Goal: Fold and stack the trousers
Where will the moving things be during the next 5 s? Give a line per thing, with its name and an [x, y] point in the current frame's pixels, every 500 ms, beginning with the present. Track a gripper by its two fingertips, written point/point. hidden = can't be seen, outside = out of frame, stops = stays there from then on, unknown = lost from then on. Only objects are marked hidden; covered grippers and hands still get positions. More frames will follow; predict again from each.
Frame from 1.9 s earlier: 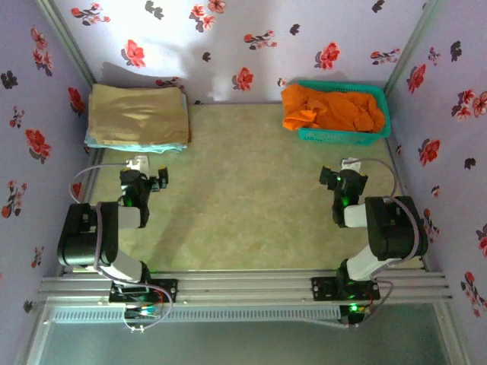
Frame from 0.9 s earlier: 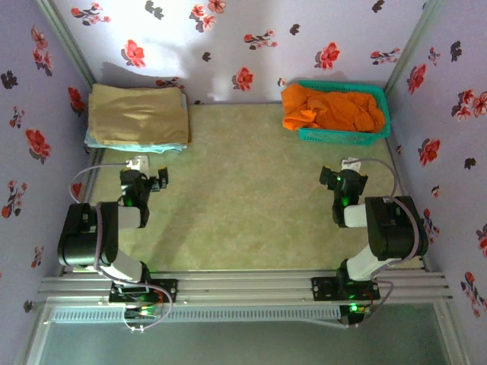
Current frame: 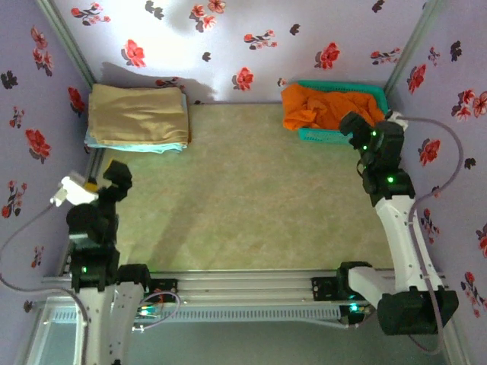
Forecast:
orange trousers: [332, 109] [332, 109] [332, 109] [331, 109] [306, 110] [275, 140] [259, 186] [263, 188] [263, 188] [257, 189] [243, 192]
teal plastic basket: [342, 112] [342, 112] [342, 112] [342, 111] [333, 122] [319, 133] [308, 137] [307, 137] [306, 134] [309, 131] [320, 129]
robot's left gripper: [92, 177]/[113, 159] [131, 197]/[146, 178] [143, 200]/[157, 183] [143, 202]/[157, 184] [146, 198]/[158, 184] [145, 195]/[158, 181] [155, 197]/[169, 183] [244, 185]/[273, 196] [263, 194]/[283, 212] [254, 189]/[254, 189] [138, 164]/[139, 164]
robot's right gripper: [351, 117]/[373, 136] [317, 106]/[335, 118] [299, 110]/[315, 118] [304, 113]/[304, 113] [316, 65]/[317, 65] [237, 121]/[259, 110] [280, 134]/[309, 130] [342, 153]/[363, 168] [338, 155]/[346, 172] [339, 154]/[340, 157] [363, 148]/[364, 151]

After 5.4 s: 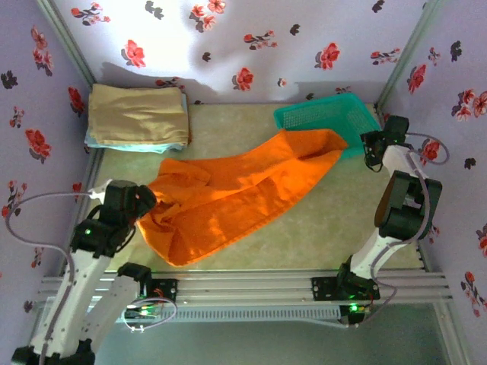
orange trousers: [232, 195] [232, 195] [232, 195] [232, 195] [232, 195] [231, 194] [230, 194] [244, 197] [253, 207] [257, 209] [258, 209]
robot's left gripper: [121, 212]/[144, 194] [152, 198]/[180, 186] [158, 207]/[184, 196] [157, 207]/[183, 196] [158, 207]/[184, 196] [158, 207]/[183, 196] [157, 205]/[182, 194] [156, 208]/[181, 197] stops
robot's right gripper: [365, 140]/[368, 155] [351, 141]/[358, 158] [328, 164]/[330, 167] [326, 149]/[336, 163] [326, 155]/[328, 158] [325, 151]/[329, 157] [326, 149]/[326, 150] [345, 132]/[346, 132] [347, 189]/[363, 200] [309, 173]/[321, 184] [298, 158]/[298, 159]

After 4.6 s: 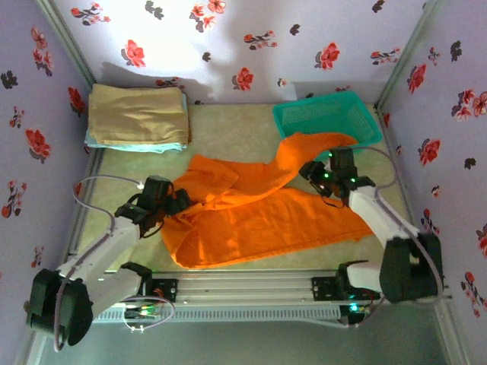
orange trousers: [258, 209] [259, 209] [261, 207] [259, 212] [262, 213] [265, 214] [264, 214] [259, 215] [254, 216] [250, 217] [238, 218]
robot's left gripper: [158, 209]/[182, 198] [157, 209]/[182, 197] [157, 208]/[181, 196] [157, 212]/[182, 201] [197, 191]/[221, 196] [229, 175]/[251, 188] [227, 178]/[232, 181] [178, 175]/[179, 175] [127, 192]/[149, 173] [151, 220]/[172, 207] [127, 217]/[128, 216]
robot's right gripper: [302, 172]/[311, 181] [298, 155]/[298, 155] [285, 127]/[285, 127] [284, 170]/[285, 170] [321, 193]/[336, 195] [322, 192]/[340, 196] [318, 192]/[334, 196] [312, 190]/[324, 193] [297, 184]/[311, 186] [291, 184]/[307, 186] [291, 183]/[304, 185]

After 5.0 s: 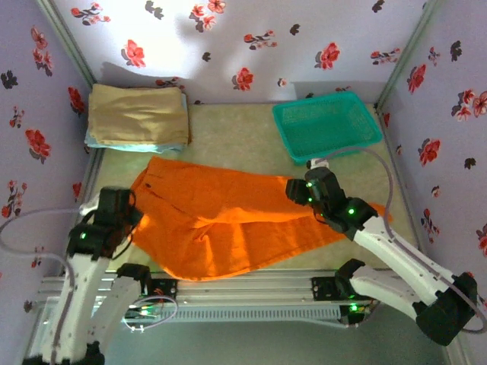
orange trousers: [238, 218] [232, 224] [232, 224] [232, 221] [221, 218] [210, 215] [210, 215] [210, 213] [222, 209] [231, 208] [235, 212]
teal plastic basket: [326, 126] [326, 126] [326, 126] [341, 112] stops
robot's left gripper: [128, 216]/[129, 215] [100, 232]/[116, 203] [175, 196]/[182, 190] [176, 186]/[180, 181] [151, 188]/[153, 184] [146, 176]/[155, 160] [160, 213]/[173, 196] [160, 214]/[174, 197] [162, 211]/[176, 194] [166, 213]/[179, 197] [166, 212]/[179, 196]
robot's right gripper: [291, 183]/[304, 185] [293, 181]/[309, 183] [288, 161]/[288, 161] [293, 127]/[294, 127] [295, 133]/[306, 136] [342, 191]/[356, 205] [342, 205]/[348, 214] [346, 191]/[346, 192] [340, 124]/[340, 125] [377, 213]/[377, 214] [382, 205]/[388, 217]

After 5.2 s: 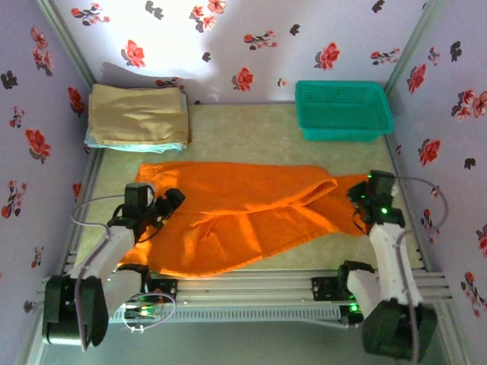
robot's left gripper: [170, 213]/[183, 197] [162, 200]/[169, 183] [145, 214]/[152, 194] [147, 216]/[154, 196] [152, 213]/[160, 194] [163, 206]/[173, 188] [170, 196]/[181, 180] stops
robot's right gripper: [355, 191]/[359, 197] [341, 215]/[341, 216] [337, 199]/[342, 208] [313, 193]/[319, 199] [316, 192]/[324, 199] [312, 201]/[314, 203] [312, 169]/[312, 169] [266, 152]/[276, 152] [297, 161]/[307, 165] [297, 182]/[307, 186] [302, 177]/[303, 178]

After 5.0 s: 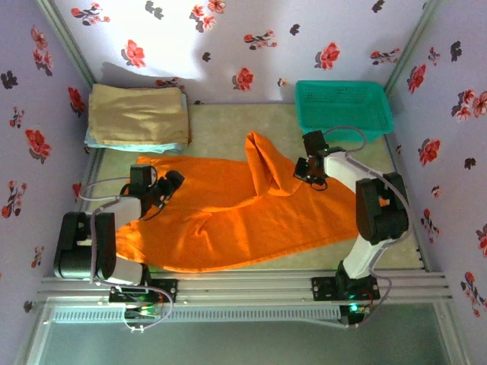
orange trousers: [236, 211] [240, 207] [241, 208] [241, 209] [239, 209] [235, 206] [234, 201] [235, 201] [237, 200] [238, 199] [241, 200]
robot's left gripper: [171, 195]/[182, 180] [171, 195]/[182, 180] [173, 196]/[185, 181] [209, 170]/[232, 165] [213, 175]/[213, 175] [185, 156]/[186, 156] [182, 155]/[182, 155] [176, 155]/[201, 149] [154, 221]/[177, 205] [147, 220]/[163, 200] [143, 212]/[155, 190]
robot's right gripper: [302, 177]/[303, 178] [328, 126]/[330, 126] [352, 130]/[354, 131] [362, 163]/[364, 163] [362, 165]/[364, 166] [368, 158]/[370, 159] [372, 146]/[374, 147] [359, 128]/[372, 135] [315, 188]/[315, 189] [321, 209]/[321, 209] [326, 223]/[327, 224]

